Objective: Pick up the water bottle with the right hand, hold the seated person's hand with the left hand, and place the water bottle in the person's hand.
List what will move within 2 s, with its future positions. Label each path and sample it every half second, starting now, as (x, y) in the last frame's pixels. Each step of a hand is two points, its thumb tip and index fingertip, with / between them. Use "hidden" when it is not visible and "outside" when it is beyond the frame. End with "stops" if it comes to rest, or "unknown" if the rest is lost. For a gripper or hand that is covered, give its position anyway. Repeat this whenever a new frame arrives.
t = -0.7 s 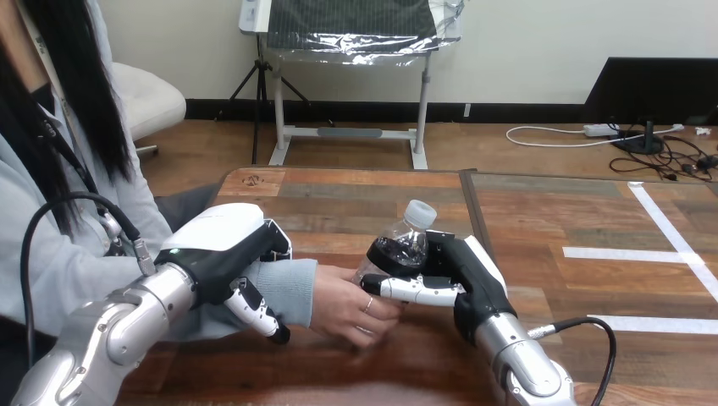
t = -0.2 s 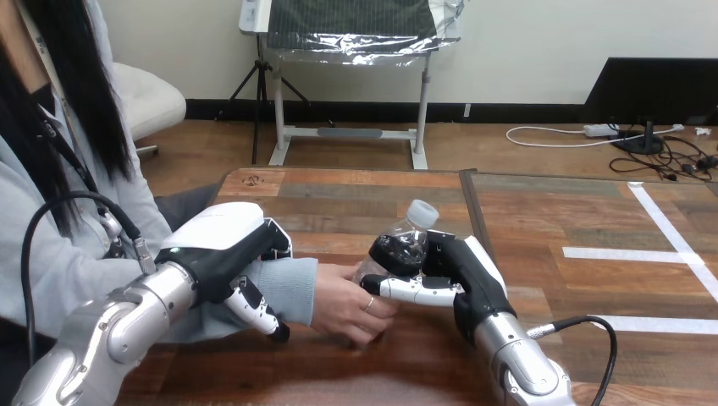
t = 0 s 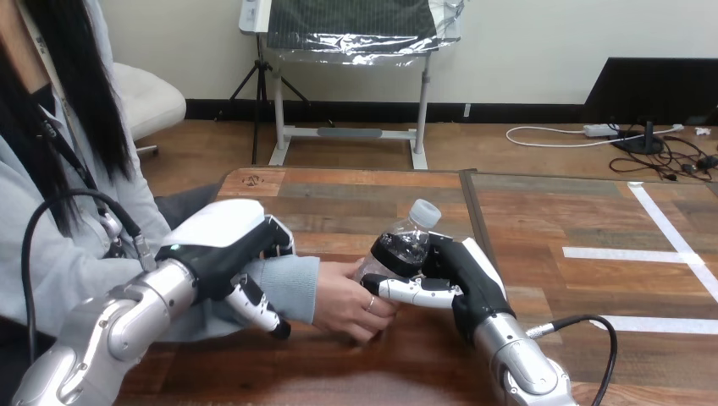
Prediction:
clear water bottle with black label: (393, 259) (394, 258) (380, 253) (365, 248) (357, 244)
left robot hand: (284, 331)/(293, 251) (305, 306)/(322, 223) (313, 304)/(318, 202) (321, 301)/(313, 180) (325, 299)/(311, 167)
right robot hand: (367, 283)/(392, 239) (366, 279)/(392, 223) (377, 262)/(404, 211) (387, 244)/(416, 198) (394, 233)/(423, 191)
person's hand: (367, 261)/(396, 308) (368, 256)/(397, 305) (355, 250)/(386, 297) (341, 244)/(376, 289) (333, 241)/(369, 284)

